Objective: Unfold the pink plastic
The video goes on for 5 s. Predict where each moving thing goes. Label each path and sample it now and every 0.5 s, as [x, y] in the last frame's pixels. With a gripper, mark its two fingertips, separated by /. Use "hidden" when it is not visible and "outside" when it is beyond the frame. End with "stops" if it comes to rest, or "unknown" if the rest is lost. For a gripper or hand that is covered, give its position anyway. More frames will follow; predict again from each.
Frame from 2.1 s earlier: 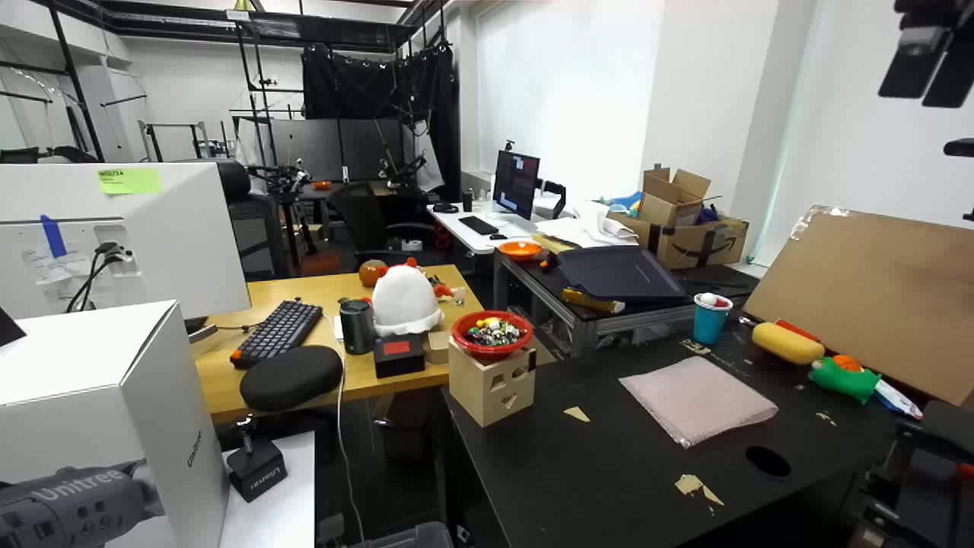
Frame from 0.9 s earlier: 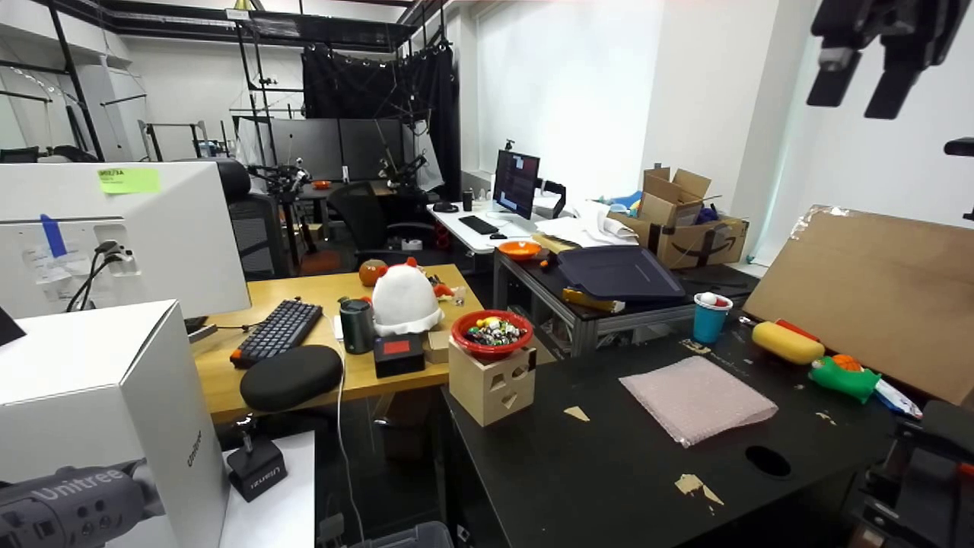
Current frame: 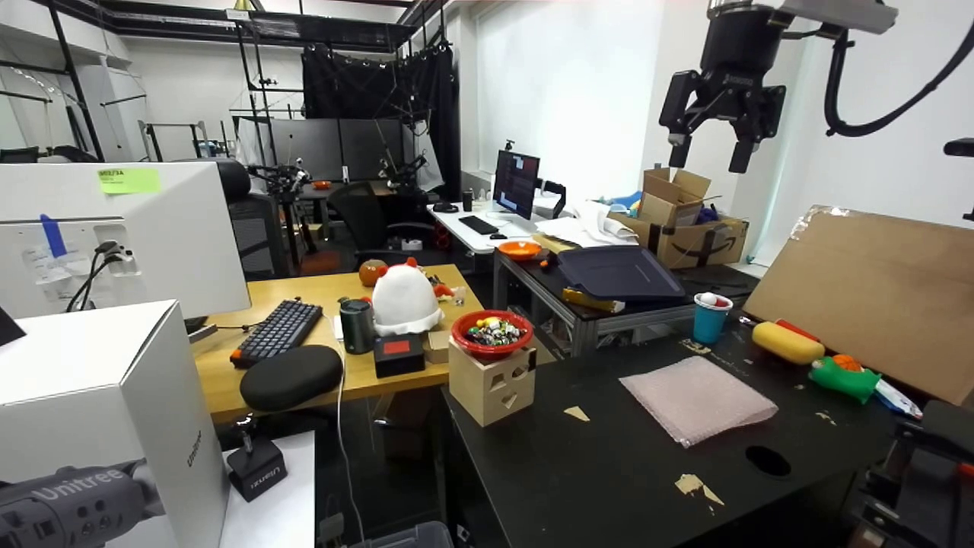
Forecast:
gripper: [731, 172]/[676, 167] [708, 203]/[655, 202] [697, 248]/[645, 244] [688, 296]/[636, 287] [683, 347]/[634, 332] [696, 388]/[649, 370] [708, 416]/[665, 396] [717, 439]/[677, 417] [707, 429]/[671, 406] [706, 428]/[672, 405] [711, 445]/[678, 421]

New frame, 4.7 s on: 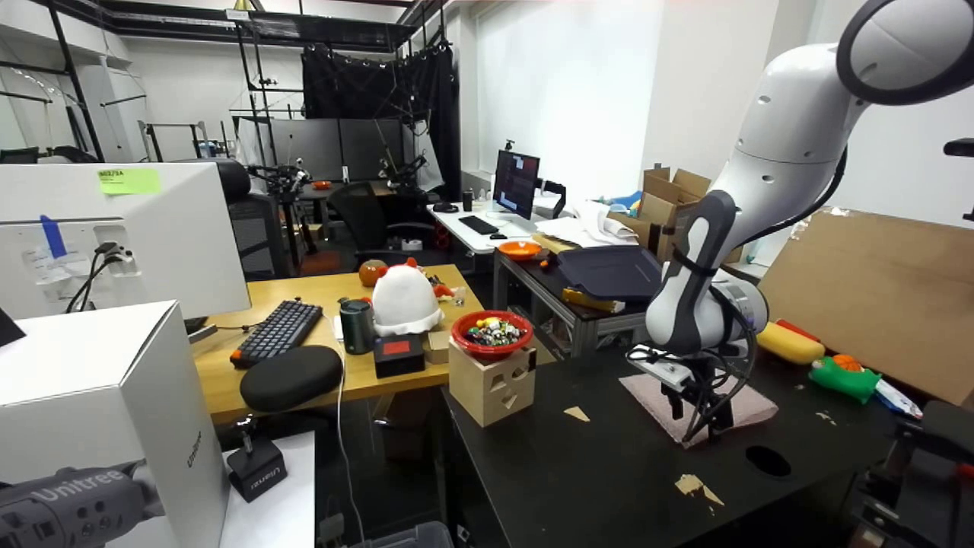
gripper: [713, 440]/[678, 416] [704, 445]/[672, 420] [702, 444]/[669, 420] [706, 448]/[681, 430] [690, 437]/[684, 433] [680, 426]/[680, 426] [652, 393]/[652, 393] [661, 397]/[649, 386] [687, 415]/[660, 390] [678, 412]/[659, 395] [669, 407]/[667, 405]

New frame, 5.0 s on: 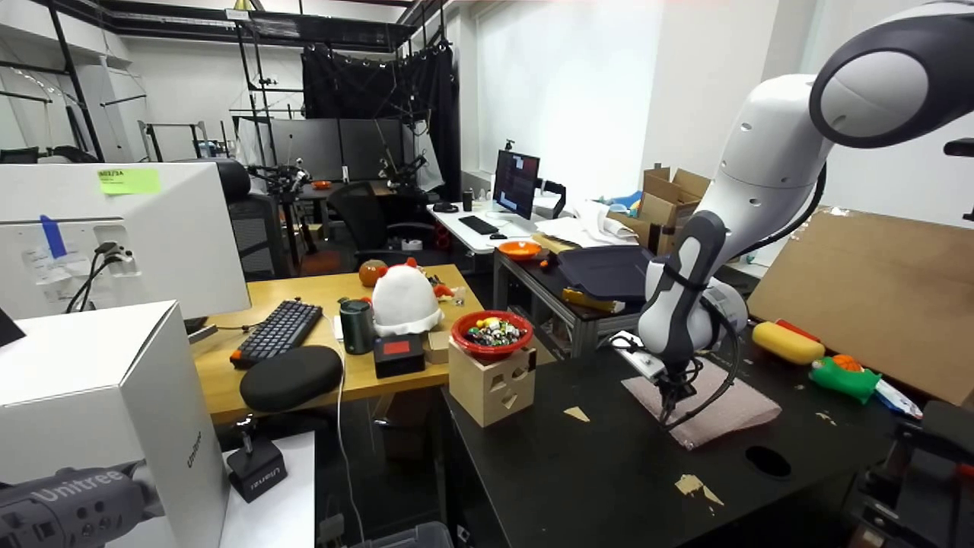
pink bubble wrap sheet: [702, 402] [702, 402] [702, 402] [700, 401] [695, 398] [655, 384] [592, 371] [581, 366] [616, 370] [622, 374] [615, 378]
gripper: [669, 407]/[667, 405] [665, 399]/[659, 394] [677, 419]/[656, 399] [678, 423]/[657, 403] [667, 412]/[661, 406] [630, 373]/[629, 371] [556, 347]/[555, 345] [546, 324]/[545, 322] [609, 317]/[608, 316] [616, 316]/[615, 314] [614, 304]/[613, 302]

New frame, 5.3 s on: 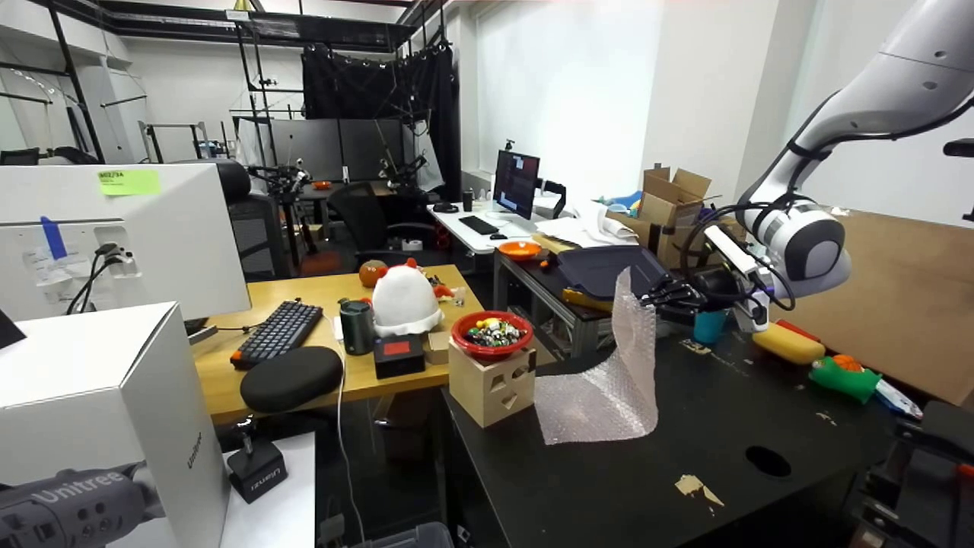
pink bubble wrap sheet: [610, 381] [637, 386] [639, 389] [660, 391] [685, 393] [640, 364] [629, 350] [615, 384] [597, 394] stops
gripper: [632, 312]/[632, 311] [664, 330]/[663, 328] [671, 334]/[670, 333] [695, 349]/[694, 347] [703, 339]/[703, 337] [666, 298]/[666, 297] [676, 290]/[675, 283] [706, 326]/[699, 299] [696, 340]/[678, 304] [654, 328]/[625, 295] [649, 322]/[616, 291]

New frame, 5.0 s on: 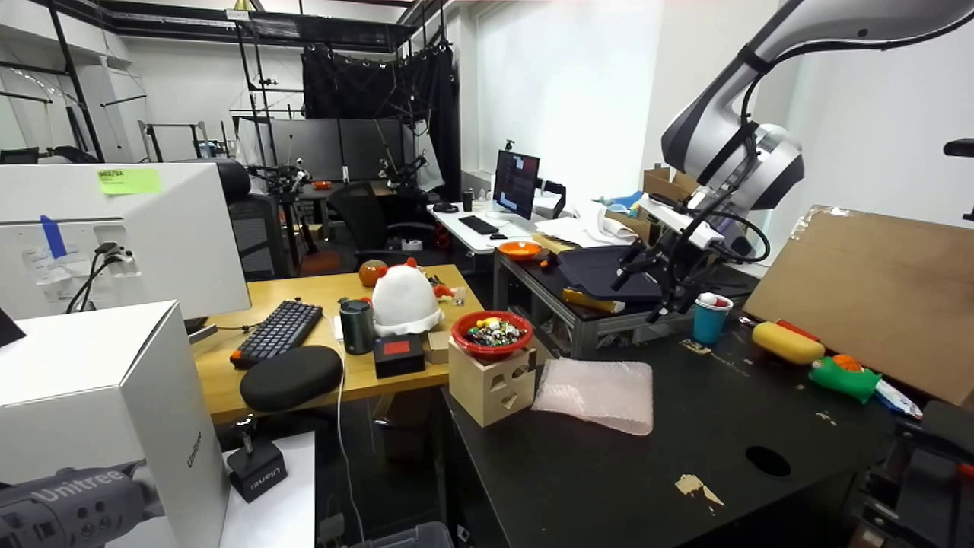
gripper: [649, 322]/[616, 291] [649, 323]/[617, 292] [649, 323]/[617, 292] [649, 323]/[617, 292] [645, 324]/[611, 293] [618, 326]/[591, 297] [600, 358]/[582, 331] [586, 390]/[575, 361] [574, 417]/[565, 384] [558, 411]/[553, 381] [554, 404]/[551, 385]

